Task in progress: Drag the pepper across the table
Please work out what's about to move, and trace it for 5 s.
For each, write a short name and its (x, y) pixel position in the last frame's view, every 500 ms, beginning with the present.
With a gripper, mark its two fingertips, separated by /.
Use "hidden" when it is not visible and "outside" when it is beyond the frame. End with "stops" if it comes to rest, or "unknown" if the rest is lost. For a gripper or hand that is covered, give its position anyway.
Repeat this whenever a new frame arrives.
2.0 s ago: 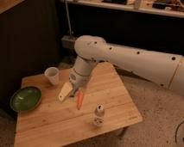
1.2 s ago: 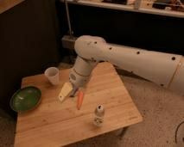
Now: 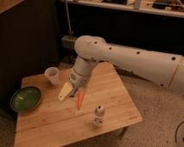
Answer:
robot's right gripper: (62, 101)/(81, 92) (63, 96)/(84, 87) (70, 89)/(91, 84) (67, 89)/(88, 86) (67, 89)/(88, 86) (71, 87)/(93, 85) (69, 86)/(89, 84) (71, 87)/(90, 85) (73, 91)/(91, 90) (73, 92)/(91, 93) (72, 94)/(89, 93)

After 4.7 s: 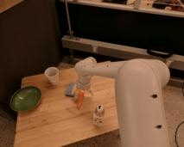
orange pepper: (80, 100) (80, 100) (80, 100) (80, 100) (80, 100) (80, 100) (80, 100) (80, 100) (80, 100) (79, 101) (75, 108)
robot's right gripper: (73, 93)/(90, 93) (72, 95)/(90, 93) (76, 95)/(89, 94) (75, 96)/(88, 95) (72, 97)/(85, 95) (73, 98)/(86, 96) (75, 98)/(87, 96) (76, 98)/(85, 96) (75, 98)/(83, 96) (75, 99)/(83, 97) (70, 106)/(78, 103)

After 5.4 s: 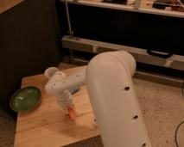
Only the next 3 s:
orange pepper: (72, 113) (66, 118) (61, 122) (56, 127) (54, 131) (53, 133) (52, 136)
robot's right gripper: (65, 112)/(74, 107) (59, 117)/(67, 111) (54, 121)/(62, 115) (49, 127)/(57, 120) (46, 132)/(54, 124) (45, 136)/(52, 127) (43, 139)/(49, 129)

